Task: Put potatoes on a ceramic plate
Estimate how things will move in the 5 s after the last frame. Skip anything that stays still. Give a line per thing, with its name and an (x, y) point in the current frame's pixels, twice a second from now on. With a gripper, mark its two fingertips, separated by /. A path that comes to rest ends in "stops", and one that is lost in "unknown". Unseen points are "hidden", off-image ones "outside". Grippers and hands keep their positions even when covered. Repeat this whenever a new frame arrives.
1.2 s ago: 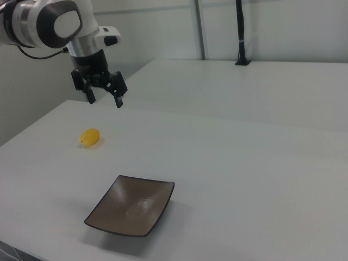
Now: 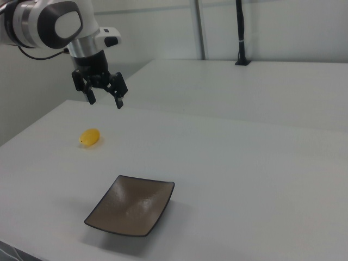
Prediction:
yellow potato: (90, 138) (90, 138) (90, 138) (90, 138) (90, 138) (90, 138) (90, 138) (90, 138) (88, 138) (86, 139) (78, 126)
gripper: (120, 107)/(95, 103) (114, 105)/(91, 100) (92, 90)/(71, 85) (81, 100)/(62, 94) (84, 106)/(66, 101) (91, 120)/(75, 116) (96, 130)/(81, 127) (99, 135)/(84, 133) (99, 138)/(85, 136) (97, 139)/(87, 138) (90, 131)/(80, 130)

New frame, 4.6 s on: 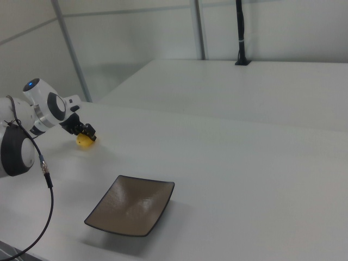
yellow potato: (86, 139) (76, 123) (66, 107) (65, 101) (80, 119) (100, 147) (114, 170) (122, 188) (131, 205) stops
gripper: (95, 139)/(85, 138) (89, 128)/(79, 127) (77, 109)/(68, 107) (77, 103)/(64, 101) (90, 116)/(76, 114) (110, 153)/(95, 150) (132, 177)/(117, 173) (140, 197)/(124, 193) (146, 205)/(127, 200) (150, 185)/(127, 179) (132, 112)/(110, 107)

